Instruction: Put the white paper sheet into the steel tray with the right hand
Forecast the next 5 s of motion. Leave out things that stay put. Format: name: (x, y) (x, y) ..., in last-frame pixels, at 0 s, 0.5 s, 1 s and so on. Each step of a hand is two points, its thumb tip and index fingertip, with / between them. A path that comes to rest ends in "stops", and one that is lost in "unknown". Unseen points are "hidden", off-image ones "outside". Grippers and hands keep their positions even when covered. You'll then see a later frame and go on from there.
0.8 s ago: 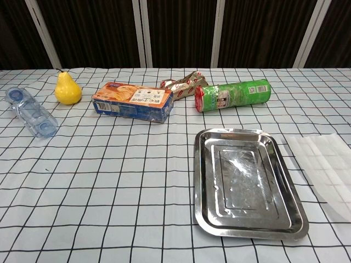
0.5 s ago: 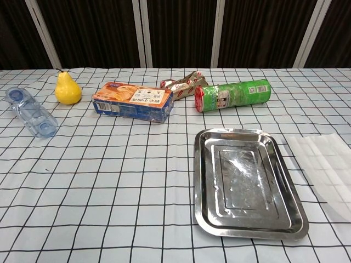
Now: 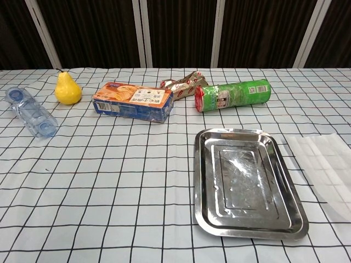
white paper sheet: (337, 174) (337, 174) (337, 174) (337, 174) (337, 174) (336, 173) (335, 172) (335, 169) (326, 142) (297, 135) (263, 133)
right five-fingered robot hand: outside outside outside outside outside outside outside outside (350, 136)/(348, 134) (318, 111)/(316, 108) (289, 105)/(287, 102)

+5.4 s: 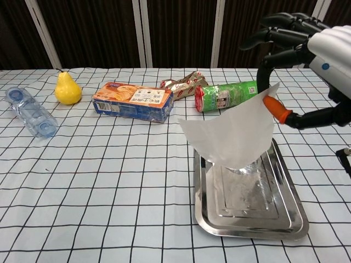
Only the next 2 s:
white paper sheet: (235, 131) (237, 148) (240, 169) (244, 178) (246, 182)
right five-fingered robot hand: (265, 99)/(263, 96) (265, 130)/(263, 129) (282, 175)/(278, 172) (287, 193)/(273, 183) (291, 196)/(260, 168)

